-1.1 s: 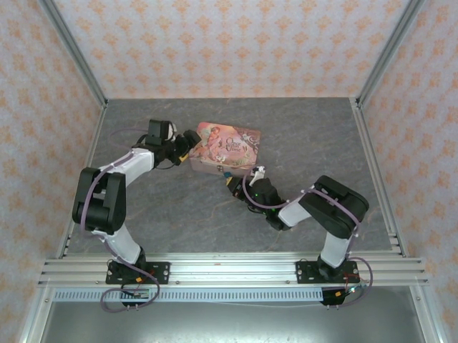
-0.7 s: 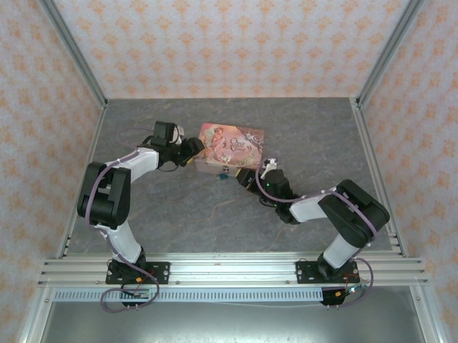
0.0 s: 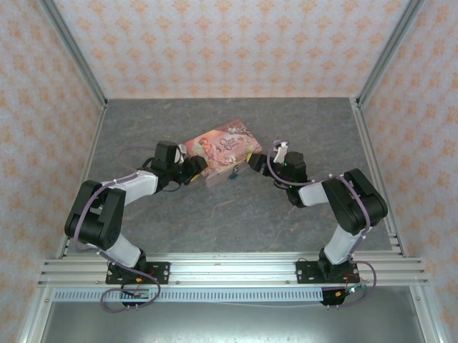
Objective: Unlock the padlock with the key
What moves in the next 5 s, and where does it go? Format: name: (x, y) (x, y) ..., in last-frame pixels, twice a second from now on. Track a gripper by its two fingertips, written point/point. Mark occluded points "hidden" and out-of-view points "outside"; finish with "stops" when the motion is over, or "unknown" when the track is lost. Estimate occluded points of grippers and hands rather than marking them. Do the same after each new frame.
small blue padlock: (233, 175) hidden hidden hidden (233, 179) (235, 179) (238, 175) (238, 171) (253, 162) (264, 184) (266, 206)
small silver key: (228, 181) hidden hidden hidden (231, 185) (232, 185) (235, 181) (236, 177) (250, 168) (263, 190) (265, 212)
robot's left gripper: (199, 173)/(207, 166) (199, 173)/(207, 166) (199, 173)/(207, 166) (199, 173)/(207, 166) (198, 173)/(206, 165) (198, 173)/(206, 165) (199, 174)/(206, 166) (198, 175)/(207, 167) (193, 177)/(203, 167) (168, 175)/(184, 164) (164, 178)/(181, 168)
robot's right gripper: (249, 156)/(257, 158) (236, 172)/(247, 172) (228, 171)/(238, 170) (229, 173)/(235, 172) (233, 175)/(235, 174) (237, 174)/(237, 174) (240, 168)/(240, 168) (243, 165)/(243, 165) (256, 158)/(256, 158) (271, 167)/(271, 167) (266, 206)/(266, 206)

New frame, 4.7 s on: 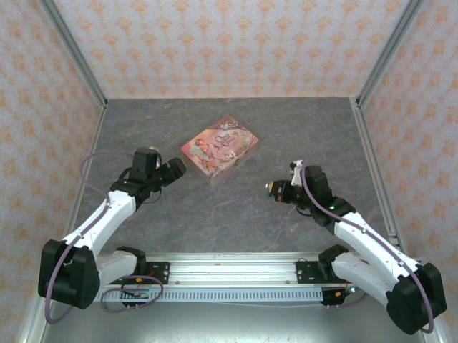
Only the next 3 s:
small blue padlock: (269, 193) (264, 214) (260, 213) stops
small silver key: (268, 199) (263, 220) stops
robot's left gripper: (165, 177)/(181, 166) (164, 178)/(181, 168) (157, 167)/(176, 157) (123, 163)/(147, 153) (124, 173)/(148, 166) (133, 167)/(156, 163) (137, 159)/(162, 156)
robot's right gripper: (272, 185)/(272, 185) (264, 208)/(265, 208) (276, 178)/(289, 180) (306, 167)/(333, 171) (306, 163)/(329, 168) (303, 160)/(326, 164) (304, 159)/(328, 163)

